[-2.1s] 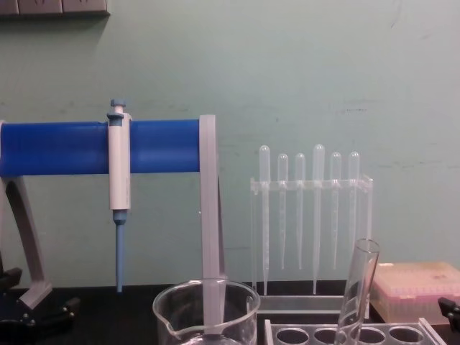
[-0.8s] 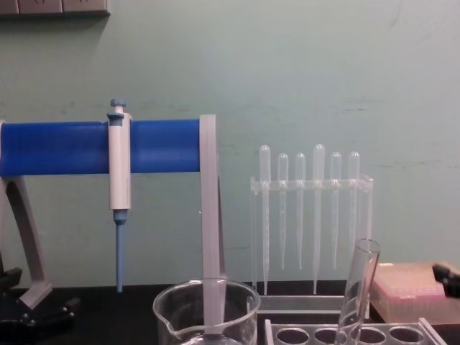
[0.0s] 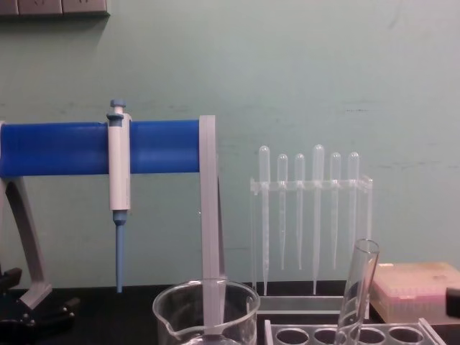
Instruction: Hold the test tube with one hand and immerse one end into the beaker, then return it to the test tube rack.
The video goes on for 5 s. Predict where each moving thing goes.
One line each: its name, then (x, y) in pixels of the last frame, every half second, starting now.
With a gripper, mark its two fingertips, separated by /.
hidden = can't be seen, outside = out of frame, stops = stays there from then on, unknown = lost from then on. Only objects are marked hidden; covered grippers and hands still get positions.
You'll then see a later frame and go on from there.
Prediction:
glass test tube with liquid: (349, 334) (349, 334) (349, 334) (349, 334) (349, 334) (349, 330) (349, 312) (354, 262) (360, 211) (355, 194) (352, 188)
robot's right gripper: (454, 296)/outside (392, 340)/(403, 278) (341, 319)/(360, 269) (333, 313)/(354, 267) (336, 301)/(349, 274) (344, 292)/(349, 280) (345, 275)/(350, 264) (348, 220)/(352, 211) (353, 159)/(356, 153) (351, 142)/(354, 137) (346, 135)/(349, 130)

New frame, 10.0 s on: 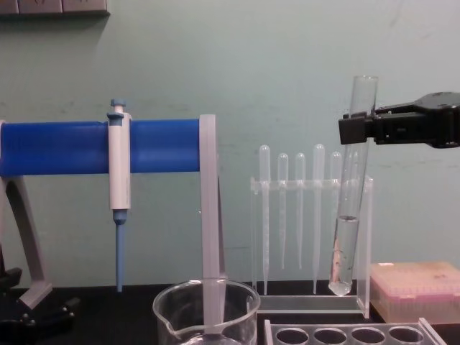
glass test tube with liquid: (352, 188) (310, 172) (262, 175) (223, 215) (217, 262) (217, 290) (217, 299) (216, 308) stops
robot's right gripper: (346, 135)/(350, 129) (332, 122)/(335, 117) (249, 111)/(255, 107) (215, 154)/(221, 149) (207, 209)/(214, 202) (206, 248)/(212, 239) (209, 255)/(215, 245) (205, 260)/(213, 250) stops

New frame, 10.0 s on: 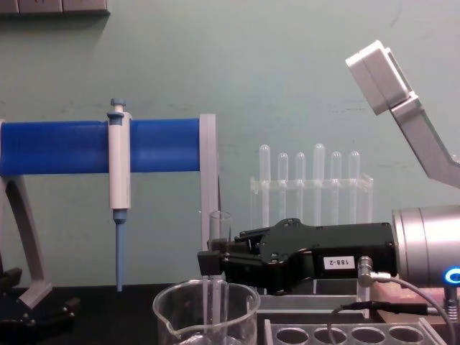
glass test tube with liquid: (216, 310) (211, 267) (263, 230) (315, 192) (340, 199) (347, 237) (347, 263) (346, 286) (343, 306) (344, 323) (348, 331)
robot's right gripper: (206, 263)/(213, 253) (200, 217)/(207, 208) (226, 123)/(232, 117) (299, 98)/(303, 93) (346, 148)/(349, 140) (341, 189)/(345, 180) (341, 214)/(344, 204) (338, 239)/(342, 229) (333, 269)/(337, 258) (331, 276)/(335, 264) (323, 274)/(334, 242)

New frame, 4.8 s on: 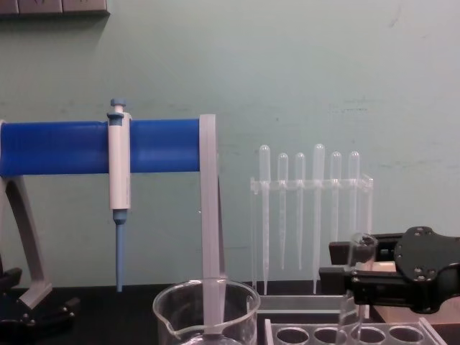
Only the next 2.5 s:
robot's right gripper: (327, 281)/(335, 258) (326, 216)/(345, 179) (364, 166)/(396, 146) (402, 211)/(447, 195) (405, 238)/(452, 222) (406, 238)/(453, 221)

